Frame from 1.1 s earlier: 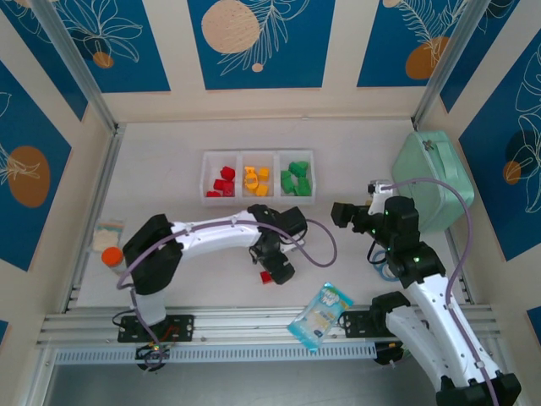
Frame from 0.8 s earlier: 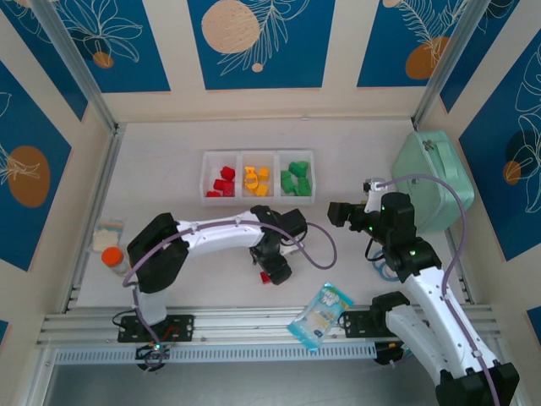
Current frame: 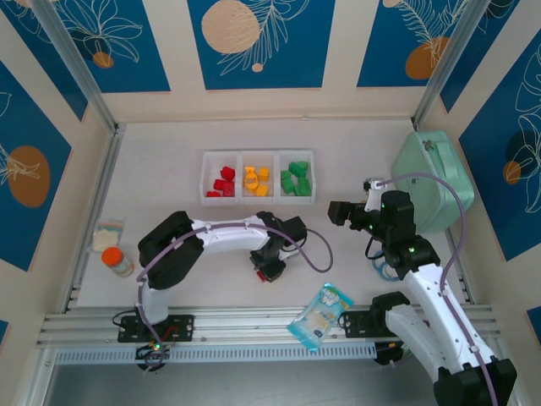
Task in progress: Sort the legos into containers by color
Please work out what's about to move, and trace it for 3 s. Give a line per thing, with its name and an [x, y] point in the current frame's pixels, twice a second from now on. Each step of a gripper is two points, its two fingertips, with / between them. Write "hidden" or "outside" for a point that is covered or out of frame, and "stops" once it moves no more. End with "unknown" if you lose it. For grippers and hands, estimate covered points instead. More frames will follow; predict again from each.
red lego brick: [263, 275] [234, 224] [222, 177] stops
robot's left gripper: [265, 271]/[269, 277] [234, 216]/[241, 219] [214, 179]/[224, 179] [196, 174]/[222, 172] [156, 205]/[189, 205] [152, 214]/[183, 215] [161, 192]/[190, 194]
robot's right gripper: [334, 203]/[362, 203] [333, 203]/[361, 203] [330, 209]/[357, 209] [333, 210]/[361, 212] [344, 219]/[374, 218] [337, 199]/[365, 193] [340, 197]/[367, 194]

